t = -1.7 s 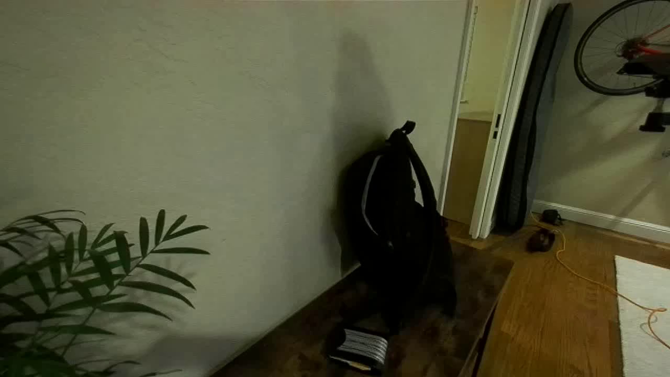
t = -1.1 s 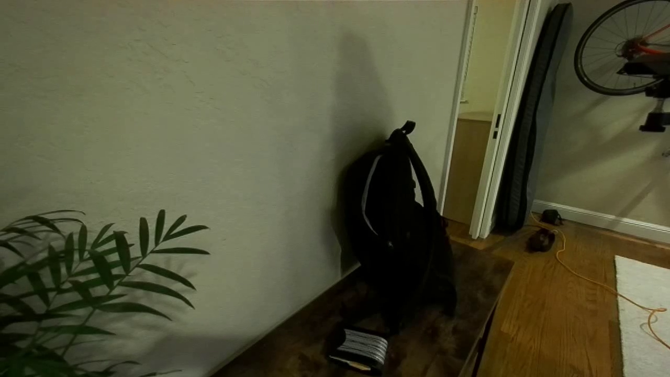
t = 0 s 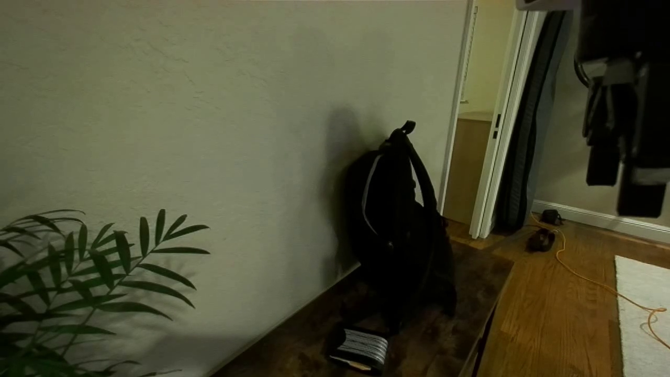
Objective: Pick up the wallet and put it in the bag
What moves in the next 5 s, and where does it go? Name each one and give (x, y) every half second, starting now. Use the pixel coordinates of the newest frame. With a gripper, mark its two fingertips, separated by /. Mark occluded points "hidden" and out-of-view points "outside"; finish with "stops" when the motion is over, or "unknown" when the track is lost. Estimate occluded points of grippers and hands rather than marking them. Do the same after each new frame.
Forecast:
black robot gripper: (601, 183)/(640, 215) (600, 182)/(638, 214) (547, 219)/(574, 248) (490, 258)/(506, 284) (447, 287)/(454, 311) (435, 298)/(441, 322) (416, 312)/(419, 335) (395, 326)/(396, 348) (379, 334)/(377, 358) (365, 340)/(361, 366) (356, 342)/(352, 366)

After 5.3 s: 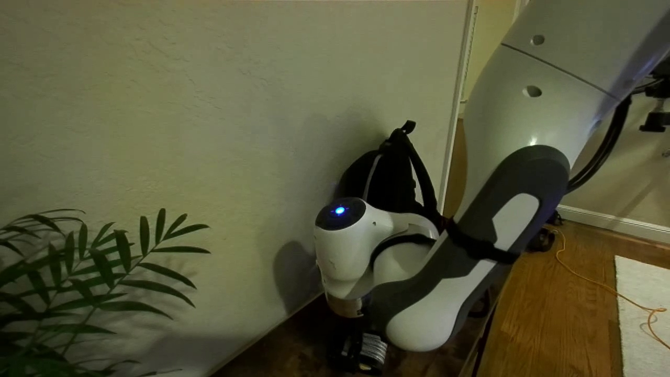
black and white striped wallet: (358, 351) (357, 346) (355, 345) (352, 341) (355, 342) (371, 347) (381, 350) (385, 351) (387, 351) stops
black robot gripper: (353, 342)/(349, 365) (350, 341)/(347, 358) (348, 341)/(345, 355) (345, 335)/(342, 347) (348, 324)/(345, 333) (362, 322)/(360, 331) (374, 322)/(372, 332) (379, 323)/(377, 332) (382, 323)/(380, 333) stops

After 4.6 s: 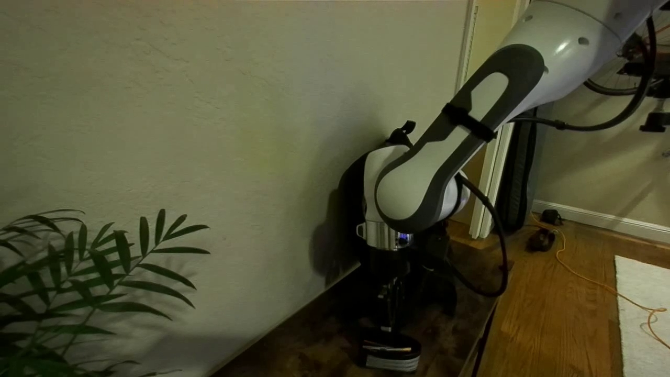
black and white striped wallet: (389, 352) (389, 356) (389, 360) (384, 376) (384, 376) (384, 376) (384, 376) (384, 376) hidden hidden hidden
black robot gripper: (385, 324)/(384, 333) (383, 326)/(382, 335) (381, 328)/(380, 336) (379, 338)/(379, 347) (381, 348)/(382, 362) (393, 364)/(395, 376) (399, 376)/(402, 376) (395, 376)/(398, 376) (383, 376)/(382, 376) (378, 376)/(376, 376) (377, 376)/(375, 376)

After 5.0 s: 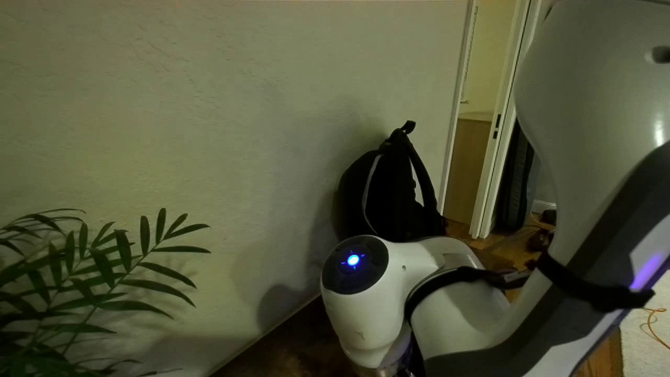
black robot gripper: (377, 376)/(375, 376) (376, 376)/(374, 376) (375, 376)/(374, 376) (376, 353)/(375, 358) (379, 340)/(378, 348) (383, 345)/(382, 352) (385, 345)/(385, 353) (383, 340)/(383, 348) (382, 334)/(381, 342) (376, 329)/(375, 338) (366, 326)/(365, 334)

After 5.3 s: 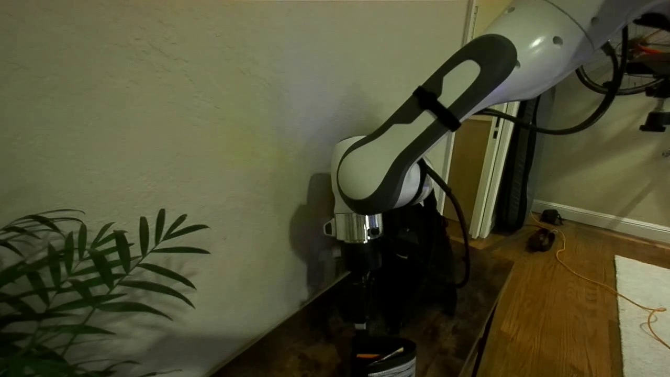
black robot gripper: (361, 324)/(360, 332) (361, 322)/(360, 331) (384, 334)/(386, 350) (395, 345)/(400, 370) (398, 348)/(402, 374) (399, 352)/(405, 376) (394, 350)/(399, 376) (391, 352)/(395, 376) (389, 354)/(392, 376) (391, 359)/(395, 376) (396, 364)/(402, 376)

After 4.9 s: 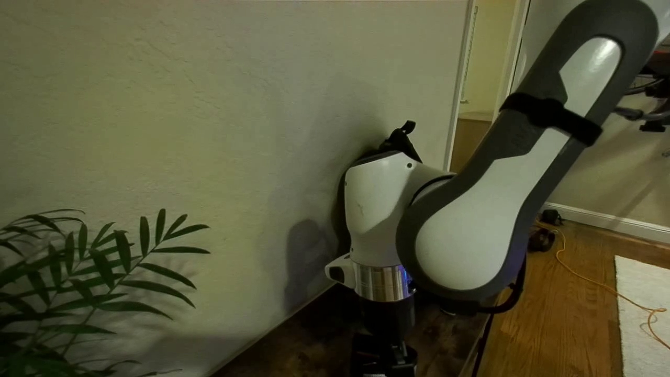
black and white striped wallet: (383, 363) (382, 359) (382, 357) (382, 353) (382, 352) (382, 352) (382, 352) (382, 352) (382, 352) (381, 350) (374, 342)
black robot gripper: (397, 364)/(403, 376) (394, 363)/(399, 376) (386, 354)/(388, 376) (384, 322)/(383, 345) (386, 309)/(385, 331) (389, 313)/(388, 335) (387, 322)/(384, 343) (379, 329)/(371, 349) (381, 335)/(366, 356) (382, 332)/(363, 349) (379, 324)/(357, 338)

